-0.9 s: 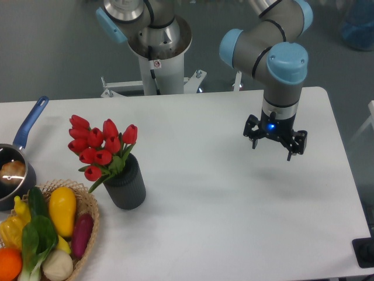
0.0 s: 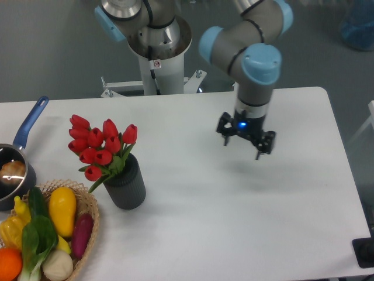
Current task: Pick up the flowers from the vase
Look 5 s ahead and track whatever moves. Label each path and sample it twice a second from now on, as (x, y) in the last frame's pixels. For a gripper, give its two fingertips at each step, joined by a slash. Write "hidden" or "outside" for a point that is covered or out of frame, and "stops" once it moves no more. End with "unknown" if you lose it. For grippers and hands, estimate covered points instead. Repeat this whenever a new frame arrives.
red tulip bouquet: (105, 152) (105, 152) (105, 152) (104, 152) (103, 153) (101, 153) (101, 146) (97, 125) (110, 103) (172, 99) (223, 127)
gripper: (258, 155)/(228, 143) (210, 165)/(184, 148) (171, 150)/(145, 130) (140, 157)/(118, 132) (130, 165)/(109, 139) (113, 157)/(113, 157) (115, 153)/(115, 153) (112, 134)/(112, 134) (110, 108)/(110, 108) (184, 99)/(184, 99) (243, 124)/(243, 124)

